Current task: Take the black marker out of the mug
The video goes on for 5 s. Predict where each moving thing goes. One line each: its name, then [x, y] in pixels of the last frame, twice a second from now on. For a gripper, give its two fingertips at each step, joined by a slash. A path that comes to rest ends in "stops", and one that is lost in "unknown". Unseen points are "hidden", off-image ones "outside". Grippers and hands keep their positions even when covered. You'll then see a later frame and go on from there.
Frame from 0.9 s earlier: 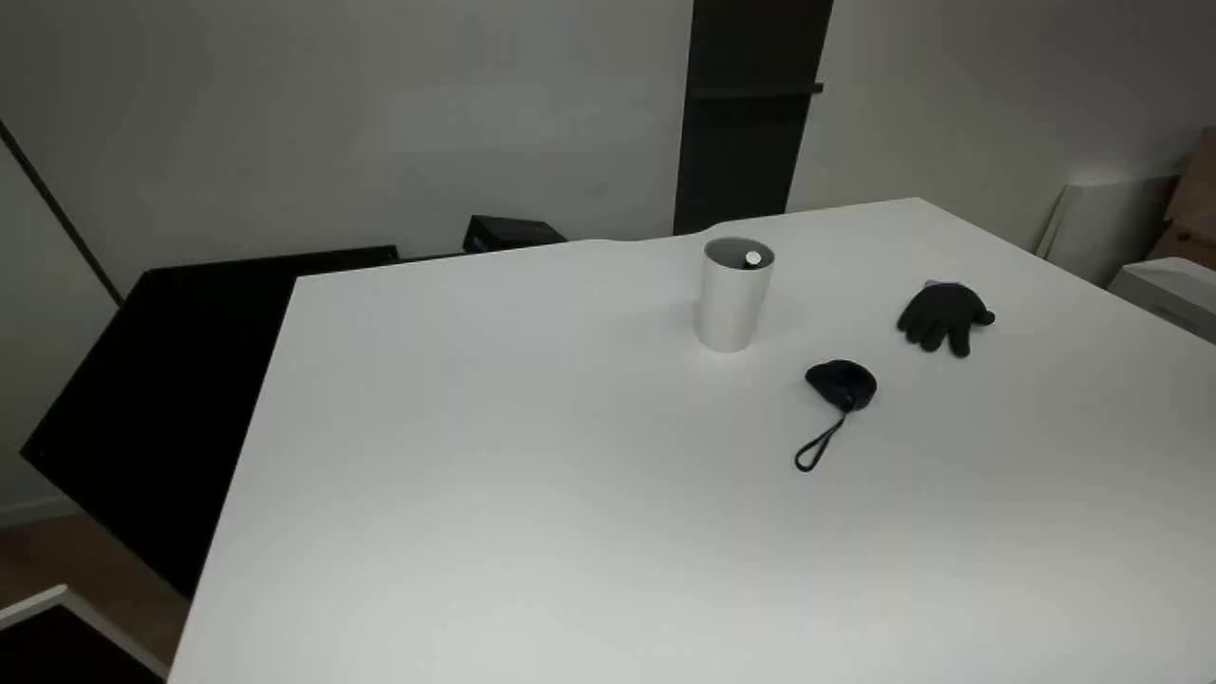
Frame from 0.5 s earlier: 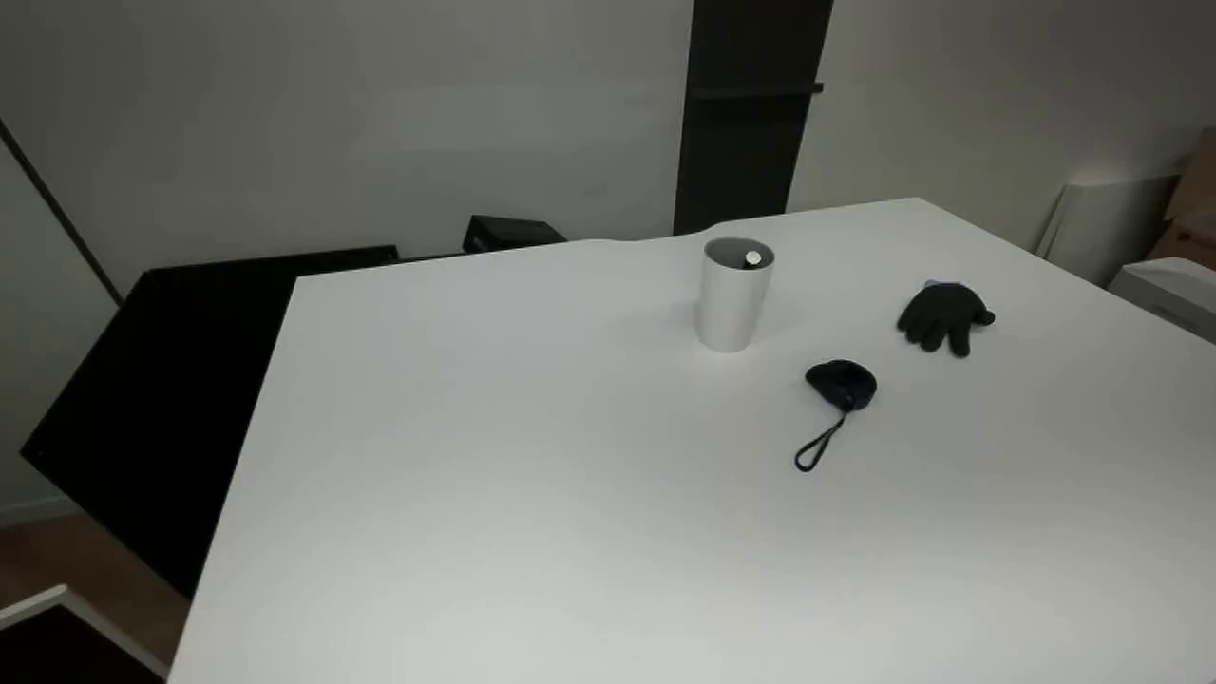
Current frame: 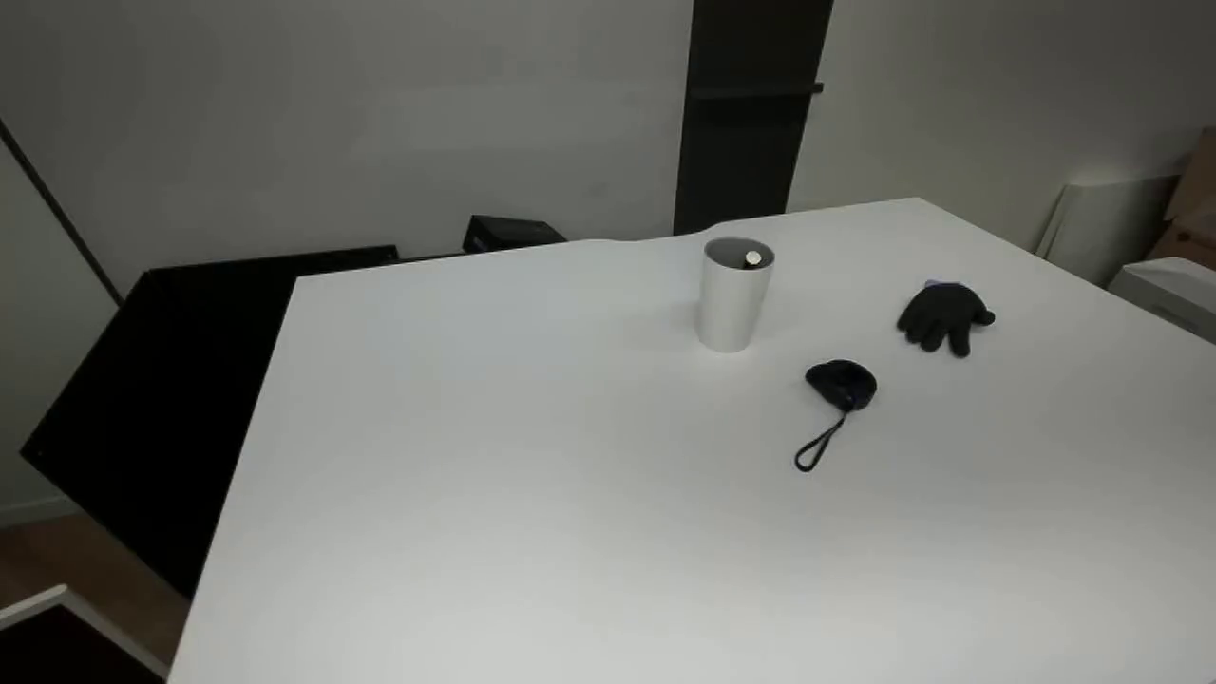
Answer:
gripper: outside outside/[1204, 127] [1093, 161]/[1034, 183] [965, 180]/[911, 206] [863, 191]/[811, 218] [812, 208]/[762, 241] [811, 206]/[762, 240] [798, 181]/[753, 225] [786, 205]/[741, 246] [779, 215]/[734, 256] [773, 218]/[728, 260]

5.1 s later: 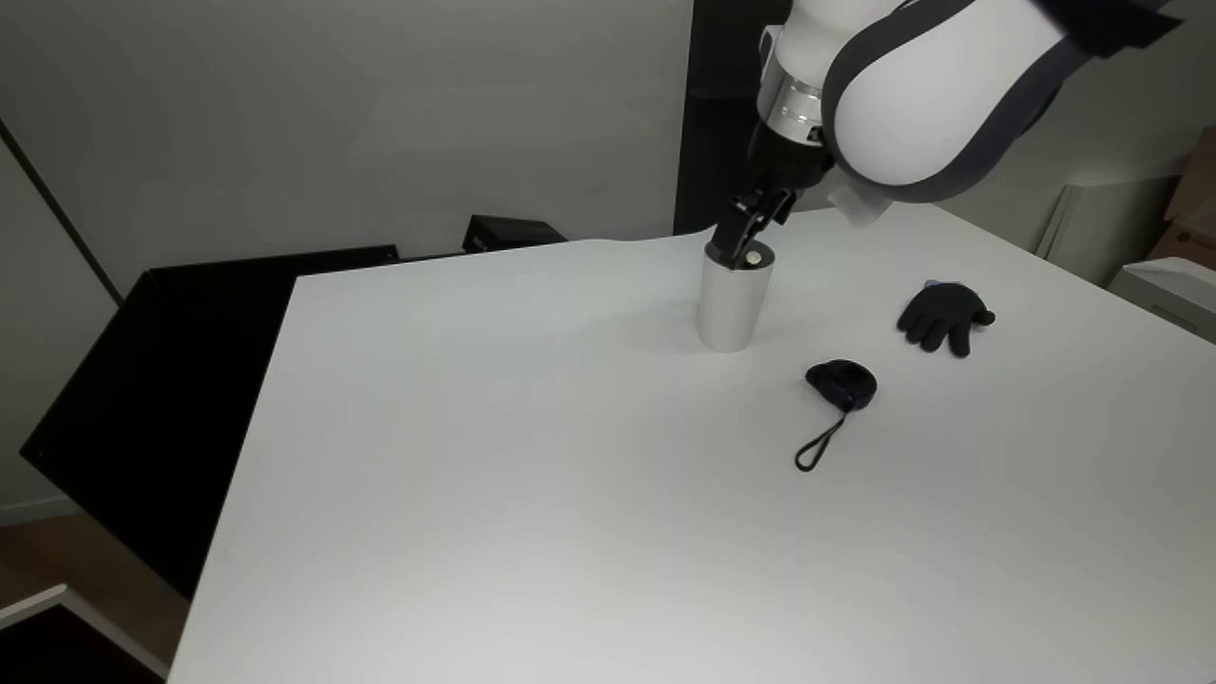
black and white marker: [735, 298] [735, 298] [737, 296] [739, 292] [745, 255] [759, 169] [861, 175] [933, 252] [998, 340] [998, 374] [954, 395]
gripper: [773, 219]/[728, 260] [768, 226]/[729, 261] [756, 244]/[736, 259] [758, 246]/[742, 257] [755, 202]/[738, 212] [768, 115]/[749, 128] [866, 109]/[845, 122] [1003, 205]/[981, 218] [1010, 281]/[989, 289] [996, 314]/[976, 320] [969, 298]/[938, 307]

